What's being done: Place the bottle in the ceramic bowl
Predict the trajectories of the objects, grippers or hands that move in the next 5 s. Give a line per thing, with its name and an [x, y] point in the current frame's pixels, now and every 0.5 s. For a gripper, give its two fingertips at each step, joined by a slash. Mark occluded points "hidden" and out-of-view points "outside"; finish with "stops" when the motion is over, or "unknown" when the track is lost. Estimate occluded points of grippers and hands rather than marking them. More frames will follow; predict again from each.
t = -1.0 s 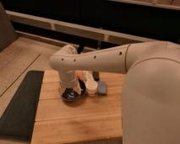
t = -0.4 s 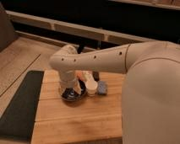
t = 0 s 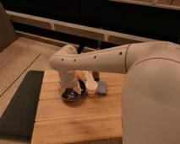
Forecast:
robot's right gripper: [62, 95]/[80, 93] [62, 95]/[80, 93] [62, 95]/[80, 93] [66, 86]/[83, 83] [69, 68]/[86, 64] [73, 65]/[90, 61] [83, 61]/[98, 58] [88, 70]/[101, 69] [88, 70]/[101, 70] [87, 69]/[100, 69] [83, 72]/[96, 71]

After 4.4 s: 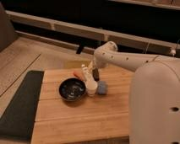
clear plastic bottle: [88, 75] [88, 75] [88, 75] [88, 75] [87, 71] [83, 68] [74, 72] [68, 80] [69, 83] [71, 84] [71, 84]
robot's right gripper: [88, 70]/[101, 69] [84, 71]/[97, 70] [81, 76]/[92, 75] [86, 74]/[89, 73] [86, 70]/[87, 70] [82, 65]/[83, 65] [73, 72]/[74, 72] [66, 79]/[67, 78] [69, 81]/[70, 81] [66, 85]/[74, 80] [62, 86]/[77, 79]

